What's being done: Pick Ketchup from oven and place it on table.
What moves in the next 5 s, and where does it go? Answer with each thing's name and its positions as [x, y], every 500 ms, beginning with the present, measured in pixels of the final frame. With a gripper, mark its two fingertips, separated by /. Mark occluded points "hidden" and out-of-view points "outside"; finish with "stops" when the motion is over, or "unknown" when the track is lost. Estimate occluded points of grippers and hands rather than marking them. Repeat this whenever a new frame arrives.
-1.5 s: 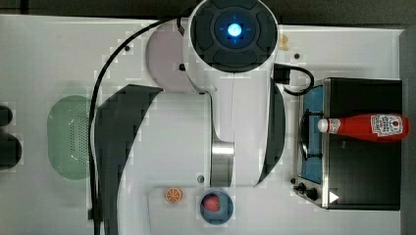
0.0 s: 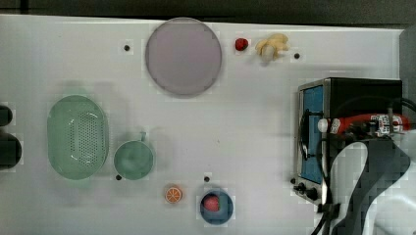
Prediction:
red ketchup bottle: [368, 127] [368, 127] [368, 127] [367, 128] [369, 126] [388, 128] [354, 121] [246, 108] hidden hidden hidden
gripper: [358, 177]/[353, 138] [404, 168]/[406, 130] [394, 141]/[397, 106] [368, 142]/[370, 112] [368, 138]/[371, 115] [397, 140]/[397, 112] [362, 129]/[355, 95] [238, 109]/[219, 81] [216, 129]/[201, 108] [224, 145]/[213, 127] [230, 146]/[216, 123]

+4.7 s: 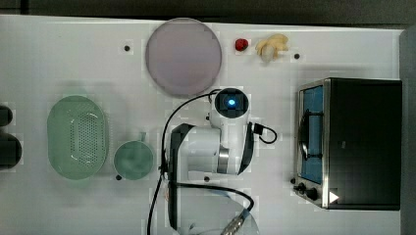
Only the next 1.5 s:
gripper: [230, 147]/[219, 129] [229, 139]/[215, 115] [235, 115]/[215, 84] [238, 104]/[211, 62]

